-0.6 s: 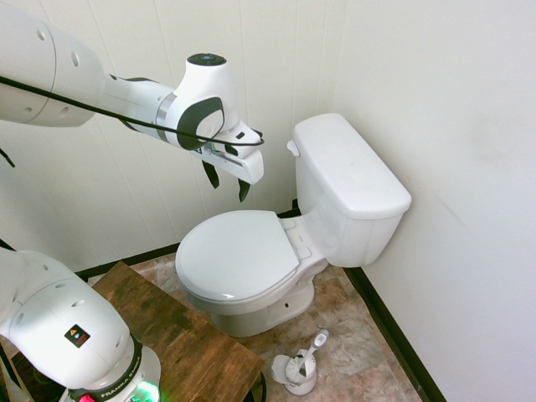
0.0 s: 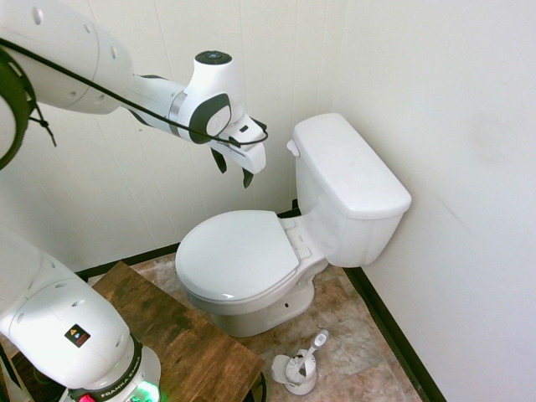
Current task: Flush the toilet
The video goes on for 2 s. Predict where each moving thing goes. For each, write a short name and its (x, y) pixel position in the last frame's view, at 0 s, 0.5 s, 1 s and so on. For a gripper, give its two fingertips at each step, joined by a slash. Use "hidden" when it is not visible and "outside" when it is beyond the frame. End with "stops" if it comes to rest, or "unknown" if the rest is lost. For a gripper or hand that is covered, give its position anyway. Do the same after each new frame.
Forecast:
robot gripper: (223, 173)/(245, 188) (251, 147)/(269, 161) (270, 139)/(285, 153) (277, 139)/(286, 148) (285, 140)/(288, 143)

